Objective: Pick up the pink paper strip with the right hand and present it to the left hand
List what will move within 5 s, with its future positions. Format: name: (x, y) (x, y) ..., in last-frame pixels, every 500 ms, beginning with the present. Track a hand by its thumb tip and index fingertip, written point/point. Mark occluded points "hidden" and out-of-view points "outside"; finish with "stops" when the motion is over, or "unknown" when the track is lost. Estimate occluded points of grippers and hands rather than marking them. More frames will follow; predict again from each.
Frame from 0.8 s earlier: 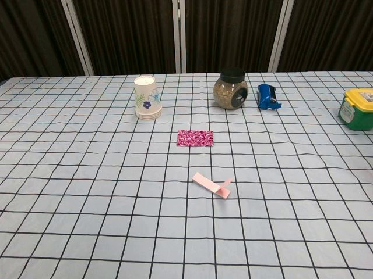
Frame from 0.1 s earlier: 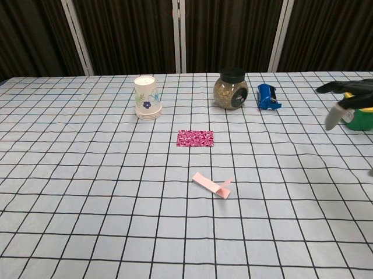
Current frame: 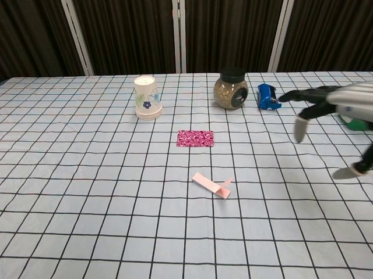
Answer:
pink paper strip: (214, 184) (214, 184) (214, 184) (213, 183) (204, 161) (186, 117) (172, 95) stops
pink sticky note pad with blue backing: (211, 185) (211, 185) (211, 185) (210, 184) (201, 167) (185, 130) (170, 112) (169, 109) (169, 110) (168, 112) (167, 113)
right robot hand: (333, 176)/(298, 141) (268, 182)/(250, 163) (226, 186)/(222, 177) (219, 180)/(220, 176) (205, 152)/(206, 149) (185, 106)/(186, 103) (172, 85)/(173, 82) (171, 81)/(173, 78) stops
left robot hand: outside outside outside outside outside (22, 109)/(29, 73) (118, 128)/(129, 95) (152, 125)/(156, 107) (165, 123)/(165, 106) stops

